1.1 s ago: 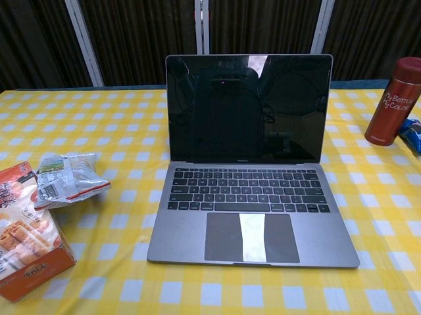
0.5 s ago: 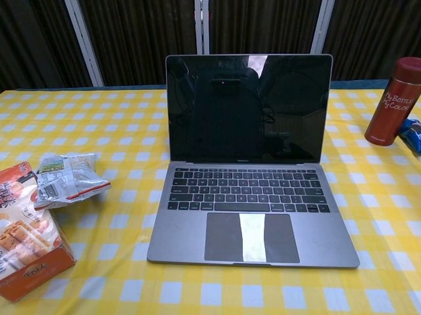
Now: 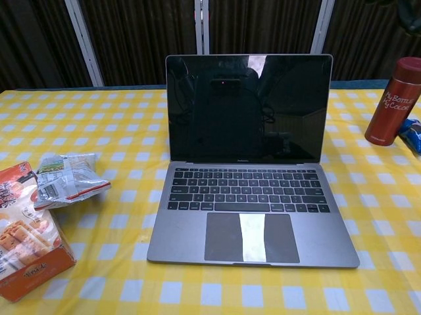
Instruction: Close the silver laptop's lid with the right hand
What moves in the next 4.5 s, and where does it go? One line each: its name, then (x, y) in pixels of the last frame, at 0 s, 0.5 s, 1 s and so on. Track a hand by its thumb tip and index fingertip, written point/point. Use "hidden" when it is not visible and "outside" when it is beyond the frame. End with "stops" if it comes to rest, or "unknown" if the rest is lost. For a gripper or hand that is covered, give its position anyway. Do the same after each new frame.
silver laptop: (251, 163) (251, 163) (251, 163) (250, 163) (249, 167) (249, 184) (249, 212) (249, 218) stops
right robot hand: (401, 3)/(367, 2) (316, 21)/(278, 25) (302, 40)/(269, 44) (299, 42)/(268, 51) (298, 45)/(261, 60) (297, 79)/(252, 98) (296, 134)/(248, 157) (301, 178)/(251, 197) (325, 200)/(272, 209) (332, 151)/(272, 148)

